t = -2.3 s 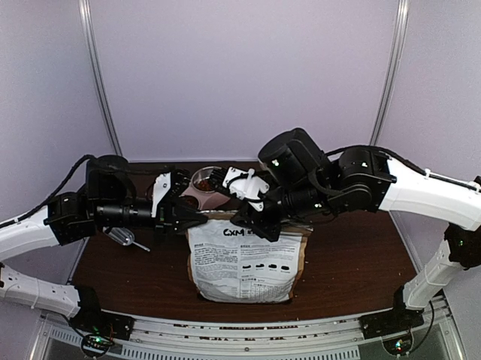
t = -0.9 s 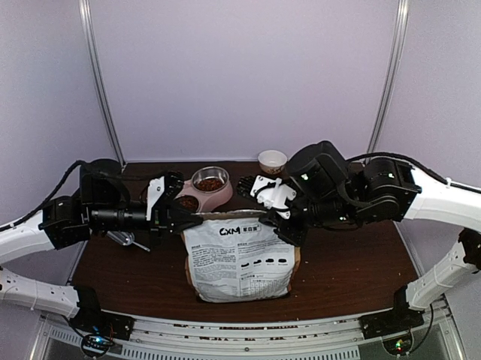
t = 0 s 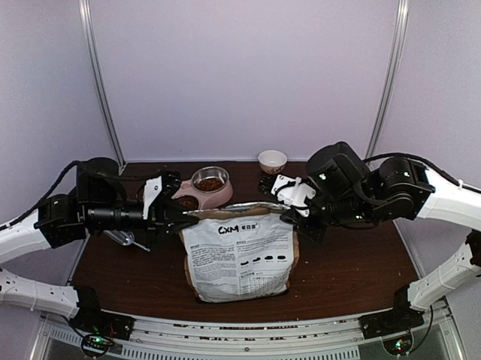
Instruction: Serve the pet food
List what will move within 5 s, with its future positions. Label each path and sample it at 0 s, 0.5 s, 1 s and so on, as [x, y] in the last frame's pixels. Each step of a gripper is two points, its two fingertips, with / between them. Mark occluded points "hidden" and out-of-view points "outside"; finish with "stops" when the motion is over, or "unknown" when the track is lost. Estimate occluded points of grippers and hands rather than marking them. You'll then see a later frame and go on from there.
white and brown pet food bag: [240, 252] [240, 253] [240, 253] [240, 253] [240, 253] [240, 253] [241, 252] [243, 249] [245, 244] stops
robot's left gripper: [196, 215]/[197, 219] [212, 187]/[218, 219] [252, 199]/[262, 231] [262, 198]/[272, 230] [265, 206]/[272, 227] [269, 215]/[269, 216] [267, 213]/[267, 214] [246, 205]/[246, 206] [227, 202]/[228, 203] [217, 201]/[218, 201] [209, 201]/[209, 201]
robot's right gripper: [284, 216]/[284, 216] [295, 224]/[307, 196] [287, 223]/[293, 204] [281, 218]/[283, 211] [282, 214]/[282, 214] [282, 213]/[282, 213] [283, 211]/[283, 211] [287, 211]/[287, 211] stops

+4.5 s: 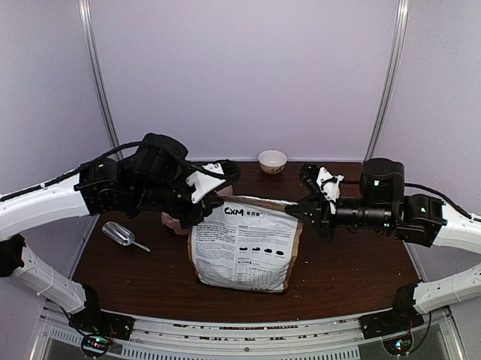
robot's left gripper: [217, 201]/[217, 201] [209, 201]/[209, 201] [200, 198]/[201, 200] [159, 185]/[165, 193] [149, 173]/[168, 191] [134, 180]/[153, 190] [138, 181]/[155, 194] [163, 185]/[172, 210] [204, 184]/[205, 207] [214, 204]/[214, 205] [213, 204]/[213, 205]
robot's right gripper: [289, 208]/[289, 208] [288, 209]/[288, 208] [290, 210]/[290, 210] [296, 214]/[298, 210] [283, 220]/[293, 193] [244, 222]/[255, 191] [237, 203]/[238, 201] [234, 210]/[234, 210] [234, 215]/[234, 215] [235, 211]/[235, 211] [223, 211]/[227, 201]

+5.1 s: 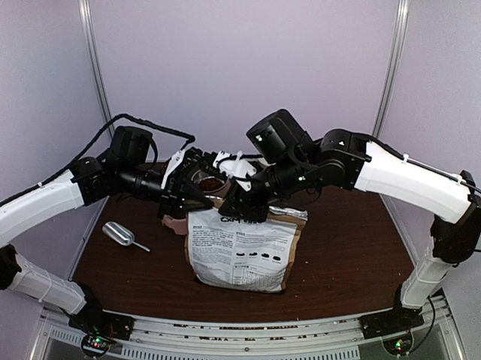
robot's left gripper: [212, 205]/[212, 205] [210, 204]/[210, 204] [209, 204]/[209, 204] [210, 203]/[210, 204] [211, 203]/[211, 204] [211, 203]/[211, 204] [212, 203]/[212, 204] [213, 202]/[213, 203] [212, 202]/[212, 203] [212, 203]/[212, 203] [207, 197]/[206, 218]
robot's right gripper: [221, 211]/[226, 200] [224, 204]/[224, 204] [227, 204]/[228, 201] [231, 204]/[231, 203] [241, 204]/[241, 204] [258, 205]/[258, 204] [266, 206]/[267, 205] [271, 206]/[271, 206] [282, 206]/[283, 205] [295, 207]/[297, 205] [310, 218]/[322, 195]

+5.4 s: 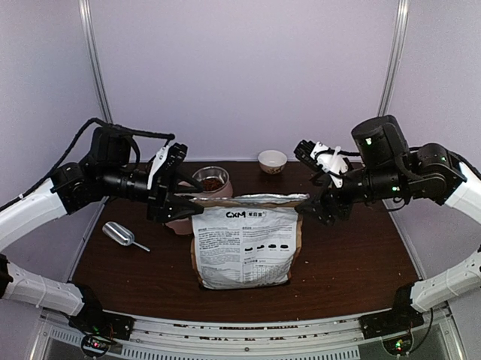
robot's left gripper: [204, 189]/[202, 210] [207, 204]/[207, 205] [207, 203]/[207, 204] [207, 202]/[207, 203] [207, 201]/[207, 202] [216, 183]/[216, 205] [235, 197]/[235, 200] [233, 199]/[233, 199] [234, 186]/[236, 205] [251, 194]/[252, 202] [248, 199]/[249, 200]
robot's right gripper: [296, 210]/[310, 182] [235, 209]/[244, 184] [232, 202]/[232, 201] [240, 201]/[240, 199] [257, 199]/[257, 198] [257, 201]/[257, 201] [259, 202]/[259, 202] [267, 201]/[268, 197] [272, 201]/[272, 201] [272, 203]/[272, 203] [274, 201]/[276, 196]

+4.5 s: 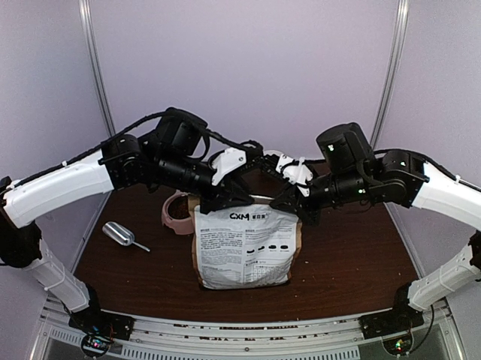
robot's left gripper: [251, 194]/[252, 202] [248, 199]/[249, 200] [247, 198]/[247, 199] [248, 188]/[251, 203] [257, 201]/[257, 202] [251, 199]/[251, 200] [243, 202]/[243, 203] [240, 209]/[240, 210] [237, 211]/[237, 214] [224, 196]/[230, 226] [179, 155]/[197, 167]
robot's right gripper: [272, 203]/[272, 203] [274, 201]/[276, 196] [285, 200]/[287, 195] [287, 201]/[287, 201] [286, 202]/[286, 201] [283, 201]/[283, 200] [280, 204]/[280, 203] [277, 213]/[277, 213] [277, 216]/[277, 215] [289, 226]/[297, 199] [315, 176]/[337, 164]

